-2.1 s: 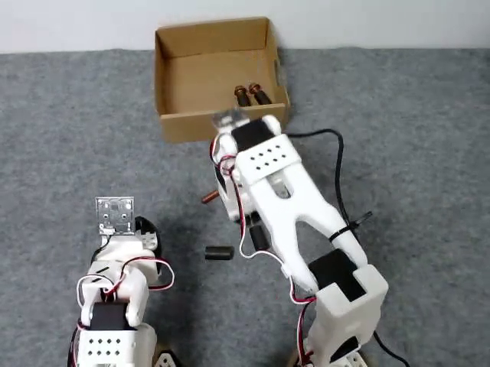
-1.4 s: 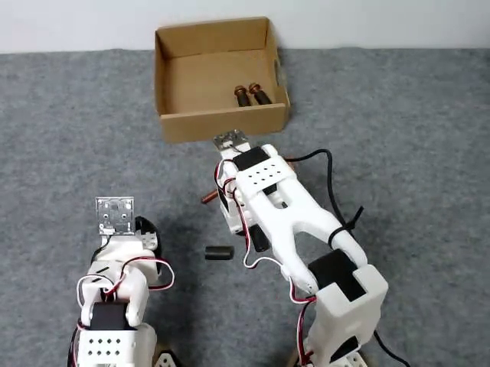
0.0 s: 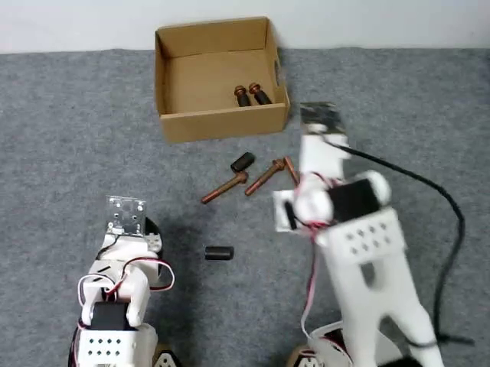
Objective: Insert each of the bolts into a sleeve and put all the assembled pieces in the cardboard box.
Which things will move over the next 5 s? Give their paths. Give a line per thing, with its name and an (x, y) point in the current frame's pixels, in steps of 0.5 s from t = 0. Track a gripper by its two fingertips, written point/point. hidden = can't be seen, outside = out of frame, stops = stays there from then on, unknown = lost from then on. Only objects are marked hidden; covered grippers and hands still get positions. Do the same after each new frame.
black sleeve: hidden (328, 229) (333, 242) (336, 244) (336, 244) (336, 245) (322, 245) (307, 245) (283, 244) (258, 243) (237, 244)
copper bolt: (225, 187) (225, 187) (225, 187) (225, 187) hidden hidden hidden (211, 191) (212, 195) (214, 199) (216, 204)
black sleeve: (243, 162) (243, 162) (243, 162) (243, 162) hidden hidden hidden (238, 152) stops
left gripper: (141, 219)/(145, 218) (167, 208)/(174, 209) (202, 186)/(219, 195) (221, 173)/(238, 184) (225, 173)/(238, 181) (227, 174)/(235, 180) (216, 179)/(229, 183) (205, 183)/(223, 187) (202, 183)/(220, 186) (199, 183)/(218, 186) (198, 183)/(217, 187)
right gripper: (309, 211)/(327, 209) (319, 231)/(338, 234) (323, 242)/(342, 247) (326, 243)/(345, 249) (326, 243)/(345, 250) (326, 244)/(345, 250) (312, 246)/(331, 250) (297, 248)/(317, 249) (274, 248)/(292, 244) (250, 248)/(268, 238) (230, 250)/(247, 234)

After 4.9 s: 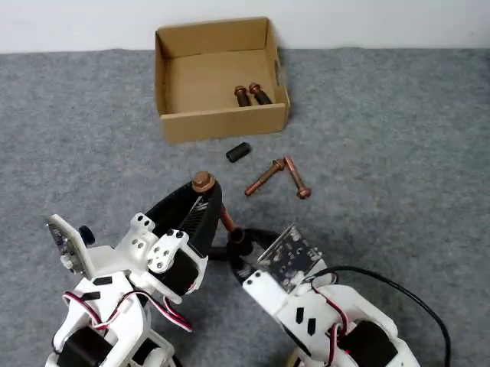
black sleeve: (239, 242) (233, 247) (234, 248) (234, 249) (241, 245) (275, 215) (286, 159) (256, 78) (227, 80) hidden hidden
copper bolt: (215, 203) (218, 208) (221, 217) (230, 235) (239, 237) (276, 207) (286, 152) (256, 73) (225, 74) hidden (220, 96)
left gripper: (197, 183)/(216, 186) (200, 187)/(220, 191) (207, 200)/(225, 204) (219, 225)/(239, 235) (201, 217)/(225, 237) (161, 203)/(167, 204) (154, 219)/(159, 220) (146, 223)/(152, 223) (145, 223)/(150, 224) (145, 223)/(150, 224) (123, 221)/(129, 221)
right gripper: (231, 248)/(248, 233) (225, 253)/(242, 238) (227, 254)/(244, 237) (228, 255)/(244, 237) (235, 250)/(252, 233) (266, 218)/(286, 208) (276, 163)/(295, 159) (248, 83)/(265, 79) (221, 83)/(236, 78) (215, 94)/(235, 87) (219, 107)/(241, 98)

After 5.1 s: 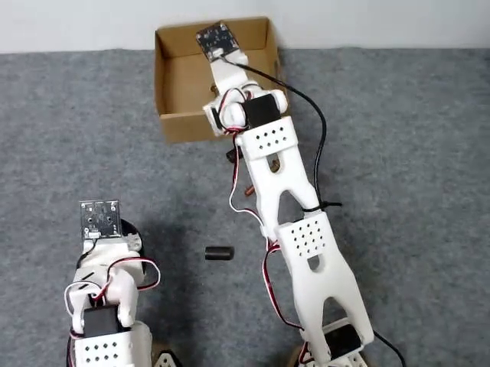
black sleeve: (219, 253) (219, 253) (219, 253) hidden hidden hidden hidden hidden hidden (345, 239) (346, 240)
left gripper: (118, 220)/(123, 220) (118, 220)/(123, 220) (104, 217)/(109, 217) (104, 217)/(109, 217) (104, 217)/(109, 217) (105, 217)/(110, 217) (106, 216)/(111, 216) (128, 218)/(134, 220) (150, 221)/(157, 224) (174, 217)/(183, 223) (217, 184)/(231, 196)
right gripper: (220, 109)/(243, 101) (212, 130)/(237, 119) (212, 221)/(235, 204) (214, 236)/(231, 220) (216, 250)/(226, 235) (218, 255)/(226, 241) (222, 246)/(231, 232) (262, 245)/(275, 238) (302, 243)/(319, 243) (335, 242)/(355, 247) (335, 242)/(356, 247)

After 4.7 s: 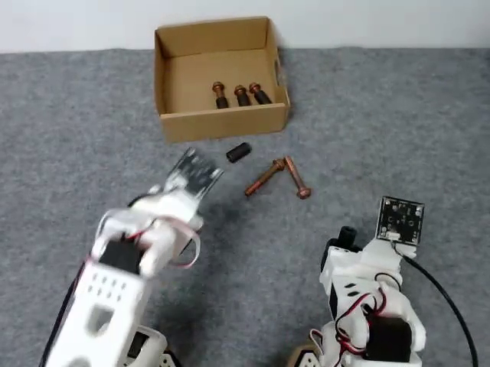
black sleeve: (346, 239) (345, 240) (345, 240) (344, 240) (342, 241) (339, 243) (336, 246) (330, 244) (301, 241) (260, 232) (243, 228)
copper bolt: (265, 177) (265, 177) (265, 177) hidden hidden hidden hidden (257, 148) (235, 158) (213, 162) (217, 175)
left gripper: (186, 205)/(198, 215) (237, 170)/(253, 183) (259, 163)/(275, 174) (260, 168)/(273, 178) (262, 170)/(271, 179) (263, 159)/(273, 167) (264, 148)/(275, 155) (253, 145)/(266, 152) (228, 152)/(244, 158) (205, 159)/(222, 162) (209, 173)/(224, 175)
right gripper: (335, 242)/(356, 247) (335, 242)/(355, 248) (335, 242)/(355, 248) (333, 243)/(354, 248) (332, 244)/(352, 249) (329, 246)/(349, 250) (326, 248)/(346, 252) (320, 247)/(340, 251) (291, 246)/(312, 245) (251, 240)/(270, 232) (234, 236)/(253, 224)

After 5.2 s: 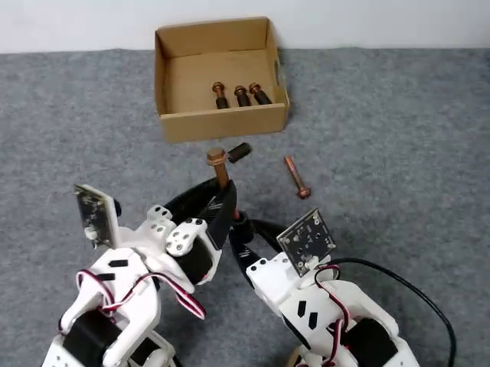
black sleeve: (242, 227) (243, 226) (243, 227) (243, 229) (266, 197) (266, 114) hidden hidden hidden hidden (257, 102)
copper bolt: (225, 182) (229, 187) (236, 204) (243, 222) (266, 189) (265, 106) hidden hidden hidden hidden (252, 95)
left gripper: (217, 180)/(232, 183) (221, 185)/(235, 188) (225, 199)/(248, 211) (228, 213)/(262, 233) (176, 193)/(182, 195) (143, 214)/(149, 213) stops
right gripper: (234, 235)/(252, 222) (235, 233)/(253, 220) (235, 233)/(254, 220) (235, 233)/(254, 219) (256, 201)/(276, 191) (256, 120)/(275, 115) (251, 111)/(270, 106) (246, 102)/(266, 97) (241, 93)/(261, 87) (238, 126)/(260, 119) (239, 150)/(262, 143)

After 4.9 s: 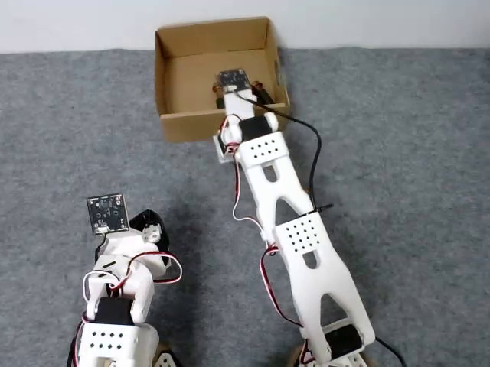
black sleeve: hidden (289, 208) (289, 215) (289, 215) (289, 215) (288, 214) (293, 201) (324, 218) (348, 242) hidden hidden
left gripper: (145, 212)/(151, 212) (145, 212)/(151, 212) (145, 212)/(151, 212) (145, 212)/(151, 212) (145, 212)/(151, 212) (145, 212)/(151, 212) (145, 212)/(151, 212) (151, 207)/(157, 207) (180, 188)/(187, 191) (223, 165)/(233, 175) (245, 159)/(254, 172)
right gripper: (236, 152)/(259, 144) (250, 141)/(275, 137) (265, 187)/(295, 179) (275, 221)/(313, 228) (280, 213)/(305, 214) (280, 210)/(299, 212) (284, 200)/(303, 201) (317, 213)/(335, 221) (347, 243)/(361, 256) (352, 261)/(365, 275) (351, 262)/(364, 276)

